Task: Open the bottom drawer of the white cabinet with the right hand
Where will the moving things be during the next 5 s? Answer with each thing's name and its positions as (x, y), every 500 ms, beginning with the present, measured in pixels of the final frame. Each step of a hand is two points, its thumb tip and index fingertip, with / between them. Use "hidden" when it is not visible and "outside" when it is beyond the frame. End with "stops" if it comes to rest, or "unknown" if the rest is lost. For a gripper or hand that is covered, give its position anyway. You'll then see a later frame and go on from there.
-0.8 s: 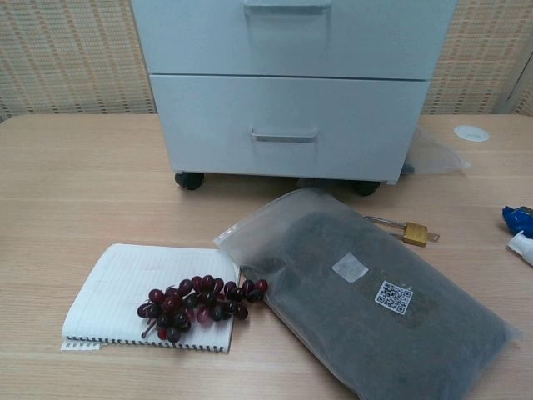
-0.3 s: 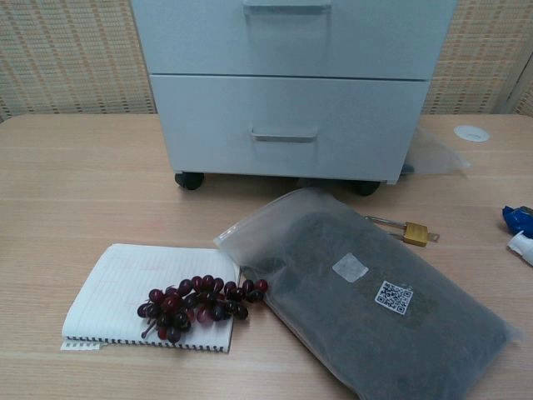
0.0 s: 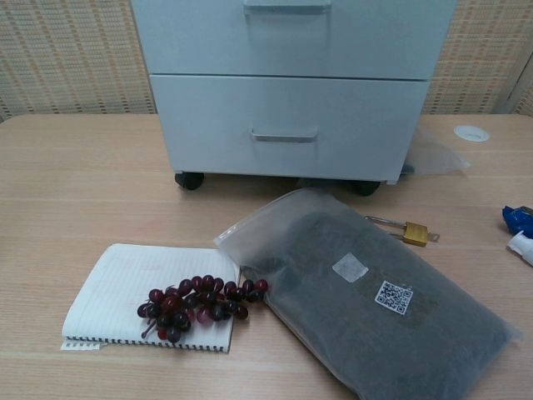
white drawer with handle: (286, 127) (286, 127) (286, 127) (286, 127) (286, 127) (286, 128) (286, 133) (285, 137) (285, 140) (285, 147) (285, 159)
robot hand: outside outside (394, 171)/(347, 114) (348, 174)/(308, 125) (338, 179)/(300, 132) (339, 184)/(300, 137) (341, 193)/(300, 145) (349, 199)/(301, 151) (355, 205)/(305, 157) (361, 220)/(306, 170) (366, 241)/(300, 188)

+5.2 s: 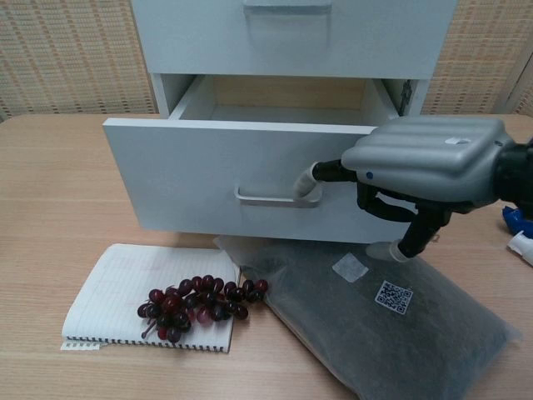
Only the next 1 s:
robot hand: (368, 251)/(296, 196) (482, 137)/(412, 51) outside

